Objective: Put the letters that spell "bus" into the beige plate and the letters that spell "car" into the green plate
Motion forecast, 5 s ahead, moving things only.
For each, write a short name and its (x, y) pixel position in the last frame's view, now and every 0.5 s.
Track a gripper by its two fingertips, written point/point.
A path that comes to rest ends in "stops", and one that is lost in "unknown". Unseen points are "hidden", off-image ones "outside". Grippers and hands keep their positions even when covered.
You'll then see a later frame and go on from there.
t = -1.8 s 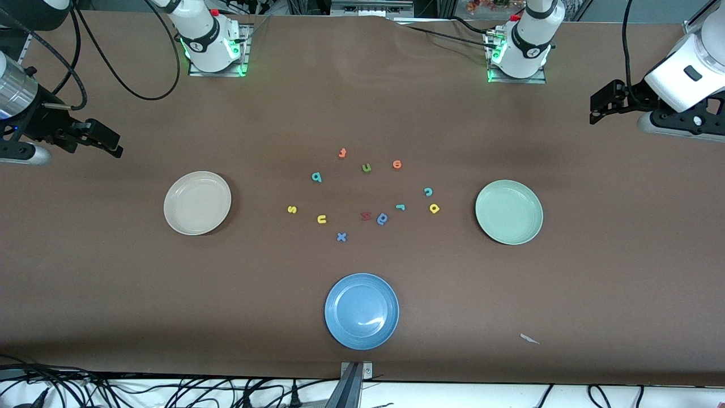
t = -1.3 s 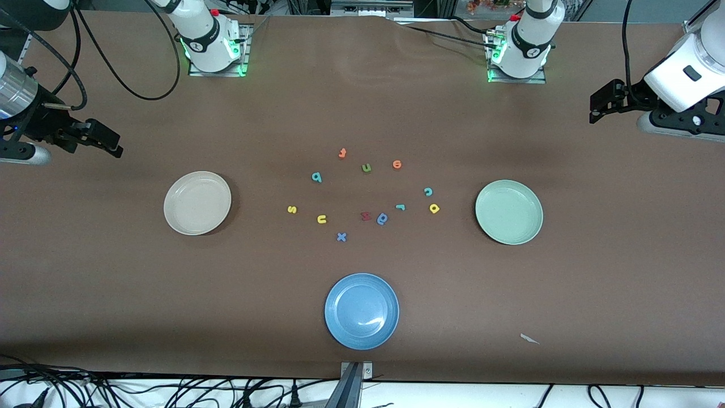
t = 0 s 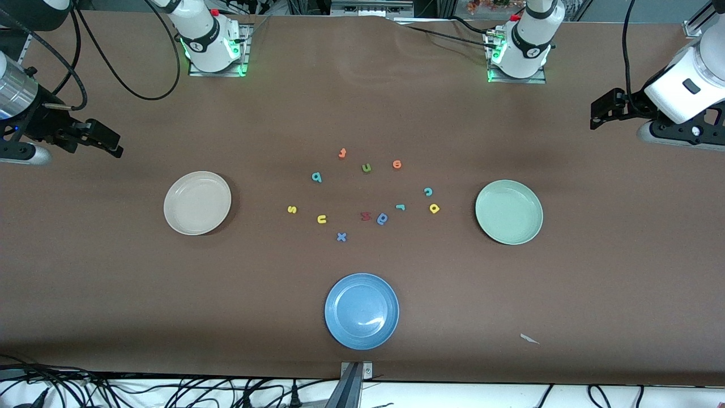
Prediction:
robot's left gripper: (593, 125)/(640, 130) (593, 124)/(639, 130) (592, 124)/(639, 130) (592, 124)/(639, 130) (592, 124)/(639, 130) (592, 124)/(639, 130) (592, 124)/(639, 130) (558, 131)/(602, 140) (491, 163)/(527, 175) (450, 185)/(481, 198) (443, 195)/(471, 207)
robot's right gripper: (78, 150)/(119, 154) (78, 150)/(119, 154) (78, 150)/(119, 154) (78, 150)/(119, 154) (78, 150)/(119, 154) (78, 150)/(119, 154) (78, 150)/(119, 154) (81, 152)/(122, 156) (126, 161)/(165, 164) (211, 185)/(244, 193) (258, 193)/(285, 204)

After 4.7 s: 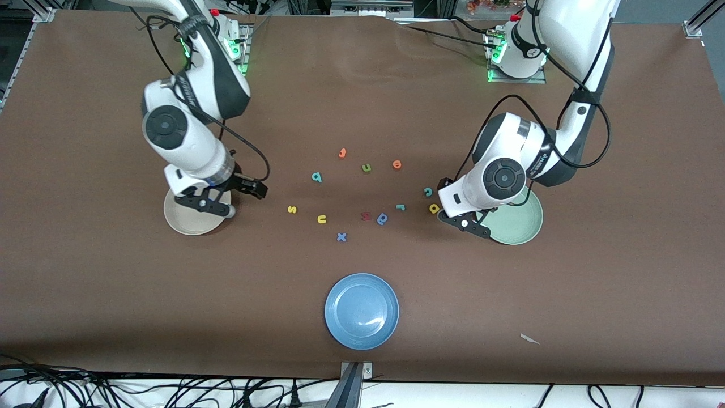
yellow letter a: (434, 209) (434, 209) hidden hidden hidden hidden hidden hidden (492, 219) stops
robot's left gripper: (447, 191)/(477, 204) (442, 195)/(471, 207) (433, 195)/(459, 207) (426, 202)/(450, 214) (429, 207)/(442, 214) (434, 207)/(443, 211) (486, 214)/(495, 219) (479, 209)/(499, 222) (445, 191)/(472, 205) (412, 175)/(438, 184) (415, 182)/(438, 189)
robot's right gripper: (229, 188)/(260, 197) (266, 196)/(293, 209) (269, 201)/(294, 213) (275, 202)/(300, 213) (281, 206)/(298, 213) (284, 207)/(296, 212) (287, 209)/(295, 211) (283, 210)/(291, 213) (239, 211)/(248, 213) (192, 199)/(201, 199) (183, 196)/(206, 196)

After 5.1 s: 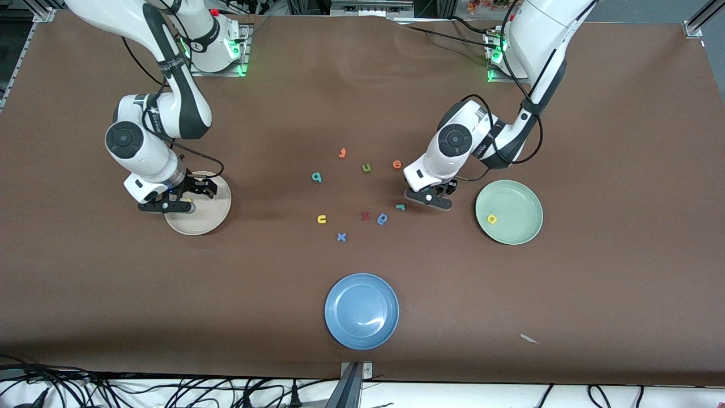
robot's left gripper: (414, 184)/(436, 191) (418, 189)/(434, 194) (424, 193)/(432, 195) (454, 199)/(463, 201) (492, 210)/(505, 215) (465, 200)/(493, 212) (415, 184)/(444, 194) (392, 199)/(418, 207) (390, 203)/(412, 211) (393, 204)/(402, 208) (409, 203)/(418, 206)
robot's right gripper: (183, 195)/(210, 196) (236, 189)/(266, 192) (265, 208)/(295, 211) (289, 214)/(318, 221) (302, 212)/(330, 219) (305, 215)/(329, 220) (308, 216)/(329, 221) (311, 219)/(327, 223) stops

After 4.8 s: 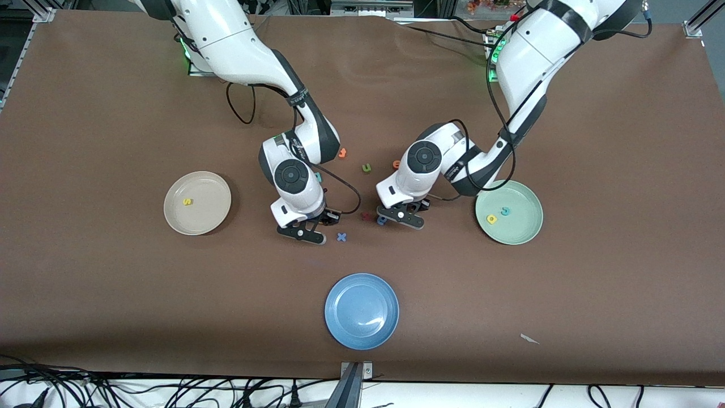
robot's left gripper: (398, 204)/(407, 208) (441, 202)/(450, 206) (501, 210)/(510, 215) (491, 198)/(508, 208) (488, 178)/(517, 195) (509, 142)/(545, 159) (564, 133)/(606, 144) (590, 145)/(635, 153) (588, 138)/(634, 147) (588, 131)/(635, 141) (592, 129)/(638, 138)
robot's right gripper: (316, 221)/(325, 223) (316, 220)/(325, 222) (292, 224)/(301, 226) (235, 217)/(245, 217) (191, 200)/(200, 198) (189, 193)/(215, 192) (253, 175)/(282, 174) (286, 175)/(315, 172) (295, 180)/(323, 174) (300, 178)/(323, 172) (306, 180)/(322, 176)

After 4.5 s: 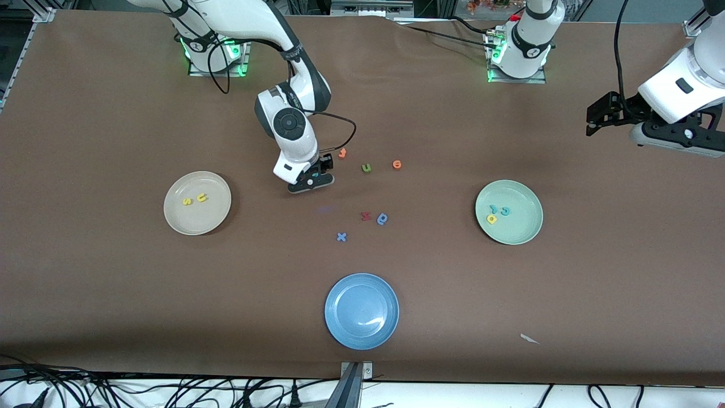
robot's right gripper: (300, 178)/(323, 172) (306, 180)/(322, 176) (308, 180)/(321, 177) (312, 181)/(320, 179) (311, 181)/(320, 179) (263, 196)/(272, 195) (206, 197)/(215, 195) (189, 197)/(214, 194) (190, 189)/(221, 191) (150, 179)/(186, 182) (89, 152)/(130, 156)

